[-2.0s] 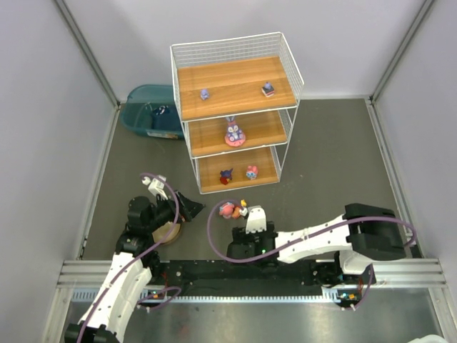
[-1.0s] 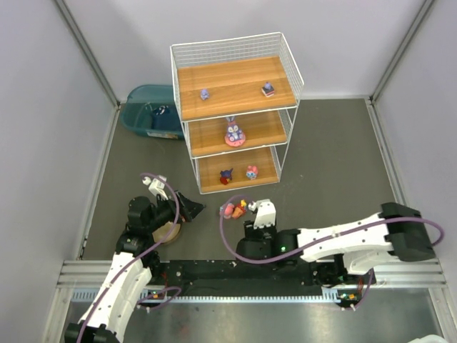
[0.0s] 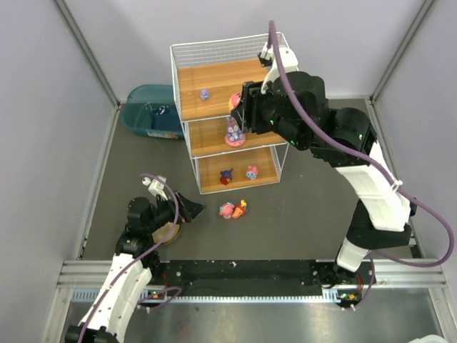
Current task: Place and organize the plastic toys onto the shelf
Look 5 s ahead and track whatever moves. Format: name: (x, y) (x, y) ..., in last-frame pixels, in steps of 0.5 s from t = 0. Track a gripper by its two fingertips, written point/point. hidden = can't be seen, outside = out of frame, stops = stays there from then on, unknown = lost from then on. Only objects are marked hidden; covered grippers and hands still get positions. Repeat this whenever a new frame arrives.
strawberry tart toy: (239, 104) (235, 91) hidden hidden hidden hidden hidden hidden (236, 91) stops
right gripper: (233, 114)/(251, 104) (229, 101)/(248, 92) (226, 97)/(247, 91) (226, 96)/(247, 90) (226, 95)/(247, 90) (226, 95)/(247, 89) (225, 95)/(248, 89) (220, 96)/(255, 89) (232, 96)/(266, 89) (236, 172)/(263, 150) (241, 223)/(258, 208)

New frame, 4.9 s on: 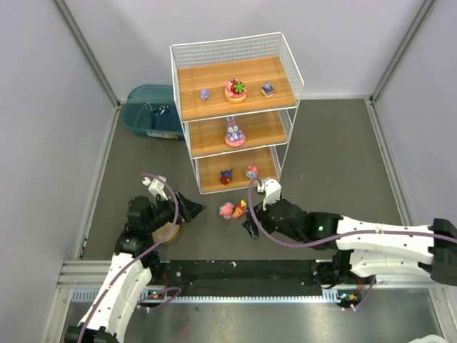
round pink and teal toy: (226, 210) hidden hidden hidden hidden hidden hidden hidden hidden (239, 239) (239, 239)
right gripper: (245, 225)/(260, 208) (218, 206)/(243, 207) (216, 207)/(240, 209) (215, 207)/(237, 210) (216, 207)/(235, 211) (220, 211)/(235, 213) (230, 230)/(244, 222) (234, 240)/(247, 230) (234, 242)/(247, 232) (239, 245)/(244, 232) (242, 246)/(243, 231)

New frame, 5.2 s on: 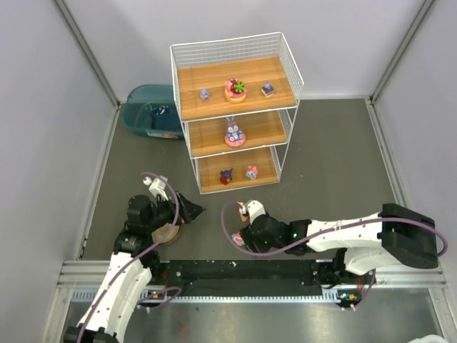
right gripper: (243, 246)/(242, 230) (245, 244)/(242, 229) (247, 242)/(244, 226) (249, 240)/(244, 223) (251, 238)/(246, 221) (256, 241)/(256, 222) (254, 249)/(267, 225) (237, 244)/(255, 223) (232, 242)/(251, 222) stops

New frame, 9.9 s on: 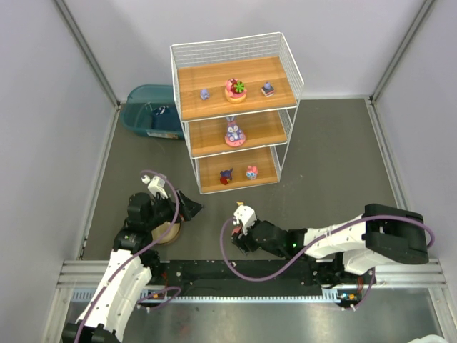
right gripper: (234, 239)/(246, 227) (244, 212)/(258, 203) (254, 183)/(269, 175) (259, 156)/(274, 149) (257, 142)/(273, 137) (255, 137)/(271, 133) (253, 134)/(269, 131) (255, 131)/(271, 128) stops

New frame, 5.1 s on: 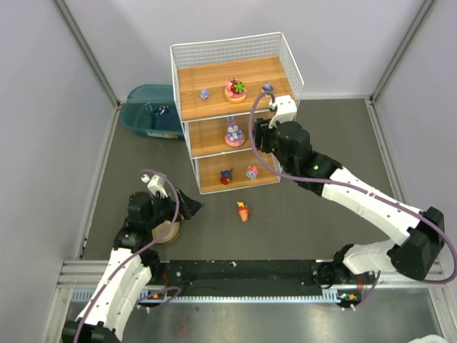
orange ice cream cone toy: (243, 212) (243, 212) (243, 212) (243, 212) (243, 212) (243, 212) (241, 211) (238, 210) (252, 220) (257, 238) (256, 240)
right gripper: (255, 131)/(271, 128) (253, 130)/(273, 127) (251, 131)/(276, 129) (252, 136)/(277, 131) (248, 170)/(269, 165) (243, 206)/(259, 201) (241, 211)/(252, 205) (239, 213)/(244, 204) (254, 224)/(257, 214) (258, 243)/(262, 233) (254, 243)/(267, 238)

